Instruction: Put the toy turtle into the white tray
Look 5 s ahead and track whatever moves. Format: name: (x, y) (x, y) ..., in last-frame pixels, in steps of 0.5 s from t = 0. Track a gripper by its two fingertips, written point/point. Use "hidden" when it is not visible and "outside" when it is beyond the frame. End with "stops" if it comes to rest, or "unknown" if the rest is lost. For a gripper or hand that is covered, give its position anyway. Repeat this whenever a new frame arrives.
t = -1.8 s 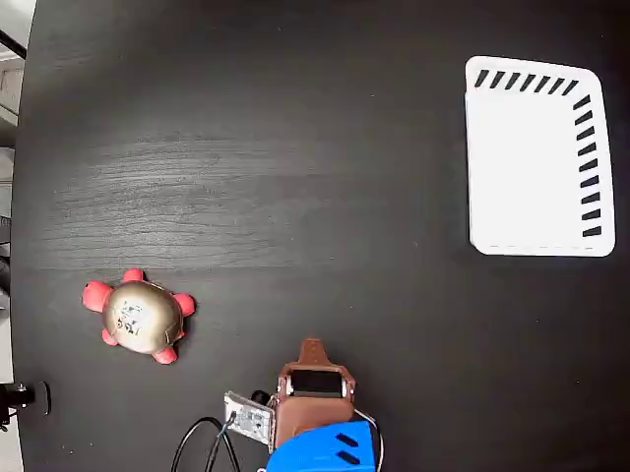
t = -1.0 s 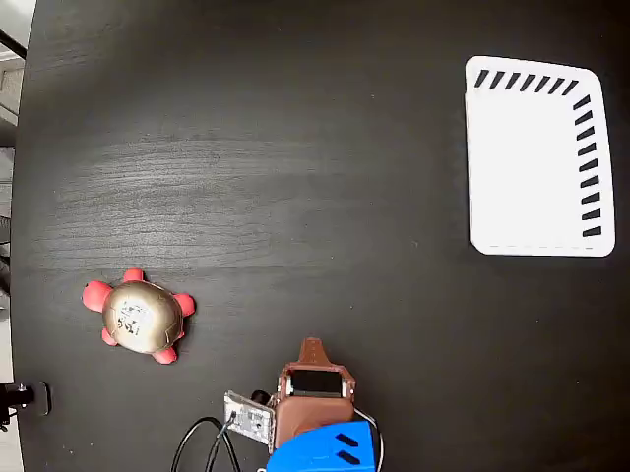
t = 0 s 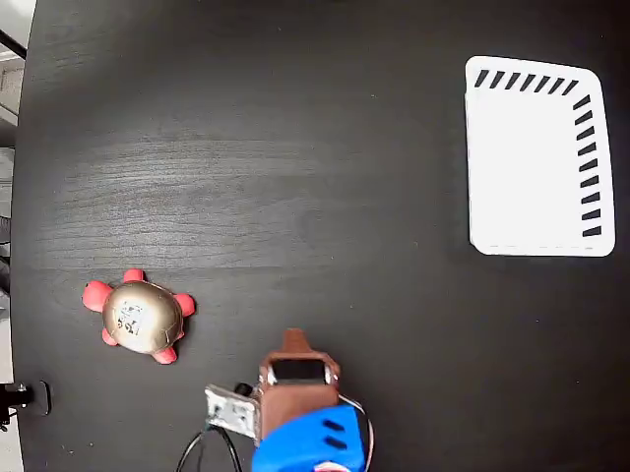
toy turtle with gold shell: (140, 316) (140, 316) (140, 316) (140, 316) (140, 316) (140, 316) (142, 310) (143, 306) (143, 306) (138, 310) (150, 301)
brown robot gripper: (294, 330)/(294, 338) (231, 324)/(231, 332) (148, 314)/(146, 332) (126, 296)/(123, 347) (116, 284)/(113, 354) (128, 276)/(118, 351) (142, 271)/(127, 343) (154, 270)/(132, 338) (156, 271)/(132, 336) (147, 280)/(129, 337) (160, 270)/(140, 328)

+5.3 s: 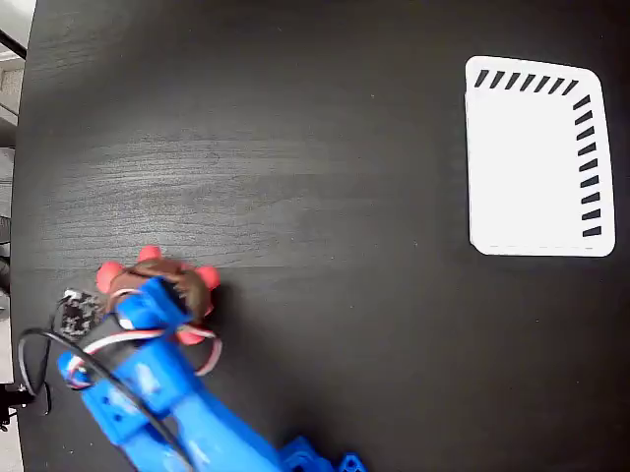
toy turtle with gold shell: (159, 294) (252, 245) (389, 185) (532, 146) (550, 149) (547, 155) (548, 151) (538, 174) stops
brown robot gripper: (170, 263)/(149, 322) (268, 206)/(240, 277) (412, 150)/(370, 217) (560, 126)/(509, 175) (576, 133)/(530, 175) (577, 136)/(529, 179) (597, 124)/(529, 179) (596, 123)/(529, 178) (570, 128)/(525, 168) (468, 146)/(457, 162) (336, 204)/(334, 215)

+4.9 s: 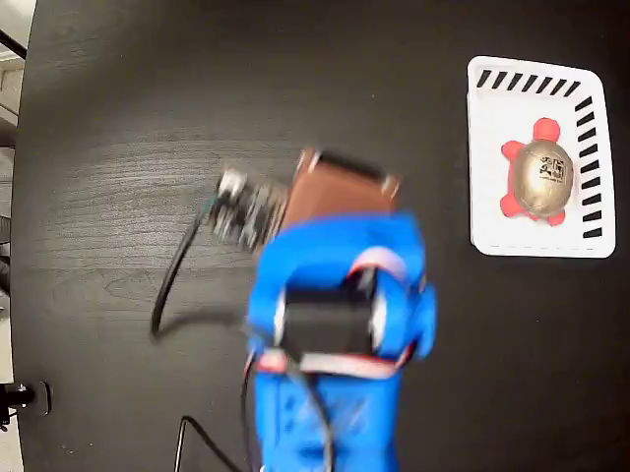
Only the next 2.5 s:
brown robot gripper: (340, 193)/(337, 204) (314, 277)/(313, 286) (306, 322)/(306, 331) (307, 335)/(307, 342) (307, 340)/(307, 347) (306, 340)/(306, 347)

